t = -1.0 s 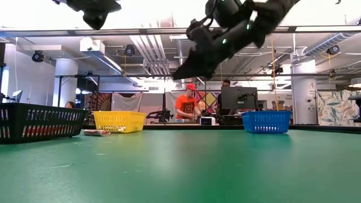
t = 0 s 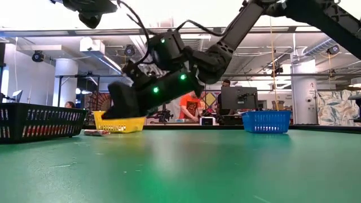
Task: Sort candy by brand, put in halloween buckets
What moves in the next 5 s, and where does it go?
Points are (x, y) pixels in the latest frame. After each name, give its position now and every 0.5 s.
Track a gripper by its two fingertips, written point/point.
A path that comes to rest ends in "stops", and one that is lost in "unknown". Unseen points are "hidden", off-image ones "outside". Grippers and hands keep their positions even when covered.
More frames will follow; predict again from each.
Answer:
red and white candy packet: (96, 133) (96, 133) (95, 133) (93, 132) (95, 128) (105, 121) (149, 101) (244, 88) hidden hidden hidden
left gripper: (94, 28)/(92, 29) (95, 27)/(92, 27) (95, 27)/(92, 27) (95, 27)/(93, 27) (95, 27)/(93, 27) (95, 27)/(93, 27) (95, 25)/(92, 26) (96, 24)/(94, 24) (96, 24)/(93, 24) (86, 17)/(86, 24) (71, 5)/(74, 23)
right gripper: (102, 118)/(111, 118) (96, 131)/(107, 130) (94, 133)/(100, 132) (93, 134)/(96, 132) (98, 129)/(100, 127) (110, 121)/(112, 119) (151, 100)/(153, 99) (248, 83)/(249, 82) (240, 77)/(250, 78) (247, 58)/(262, 69) (264, 29)/(281, 55)

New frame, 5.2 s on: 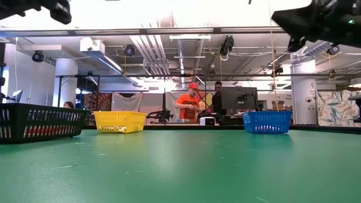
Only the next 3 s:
left gripper: (65, 0)/(69, 23) (79, 15)/(76, 48) (83, 41)/(80, 61) stops
right gripper: (271, 17)/(289, 50) (294, 3)/(303, 38) (288, 15)/(308, 41) (287, 16)/(307, 43) stops

